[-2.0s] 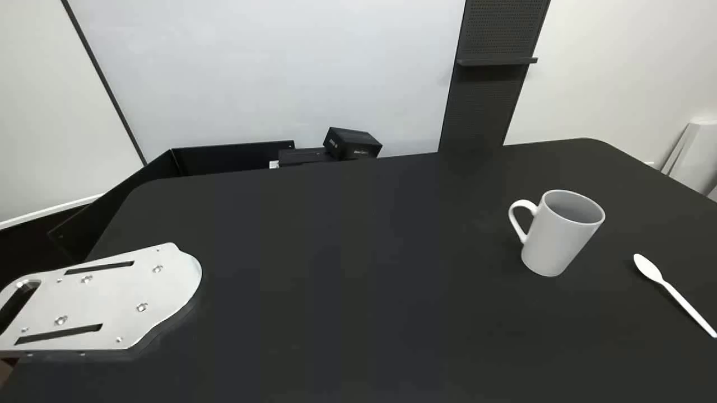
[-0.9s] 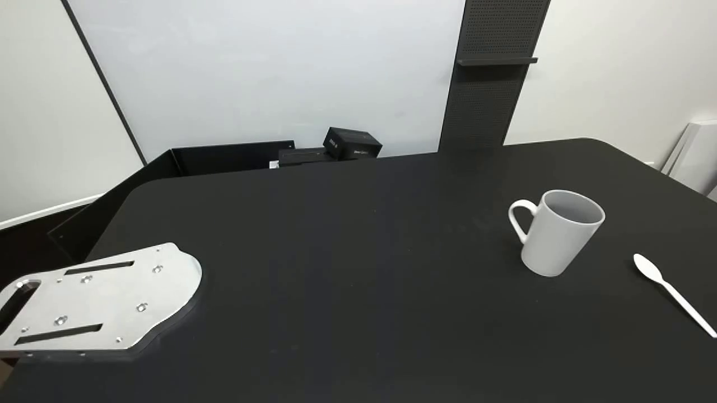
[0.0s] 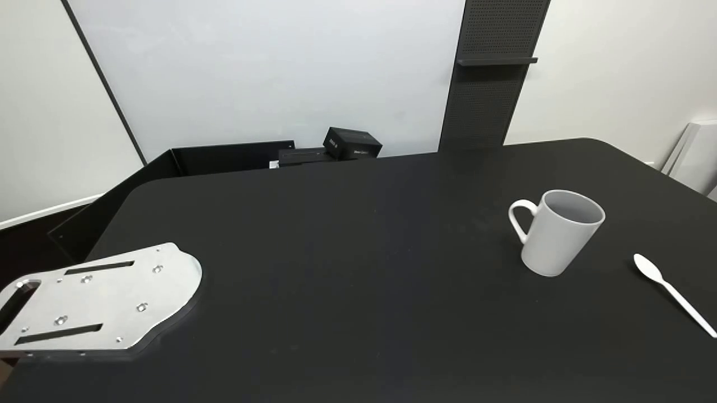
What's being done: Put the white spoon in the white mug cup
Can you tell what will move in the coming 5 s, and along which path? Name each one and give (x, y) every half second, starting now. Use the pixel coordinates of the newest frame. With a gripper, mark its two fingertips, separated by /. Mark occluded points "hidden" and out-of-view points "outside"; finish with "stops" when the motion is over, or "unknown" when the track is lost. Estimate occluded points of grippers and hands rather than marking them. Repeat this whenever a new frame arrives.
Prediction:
black two-finger gripper: outside outside (704, 216)/(716, 222) (705, 239)/(716, 243) outside outside outside outside (699, 288)/(716, 282) (681, 292)/(716, 284) (672, 300)/(716, 291)

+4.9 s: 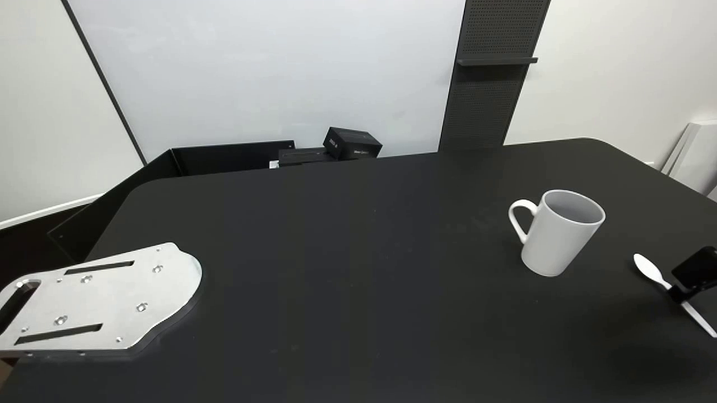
white plastic spoon: (674, 294) (674, 294) (674, 294) (675, 294) (678, 294) (698, 287) (711, 263) (696, 216) (665, 170) (635, 154) (607, 150)
black two-finger gripper: (673, 298)/(716, 289) (669, 307)/(716, 296) (664, 309)/(713, 298) (669, 312)/(703, 303) (683, 311)/(693, 305) (701, 300)/(710, 296) (713, 271)/(716, 268) (698, 216)/(706, 219) (664, 165)/(677, 171) (632, 148)/(647, 157) (601, 145)/(617, 154)

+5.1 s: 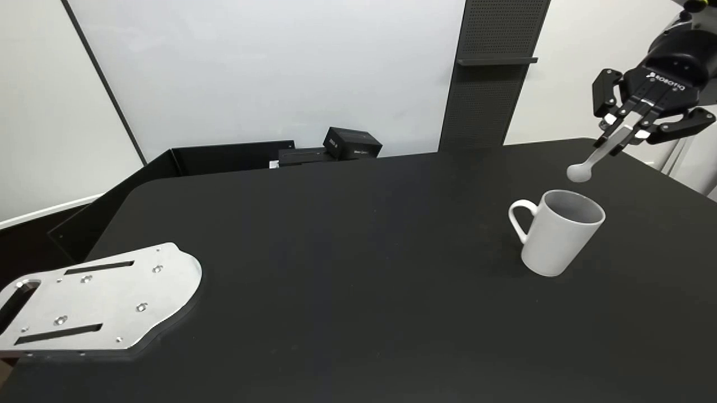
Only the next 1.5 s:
white plastic spoon: (603, 149) (593, 167) (589, 191) (578, 222)
black two-finger gripper: (597, 144)/(613, 153) (586, 162)/(602, 172) (585, 184)/(600, 193) (578, 191)/(611, 210)

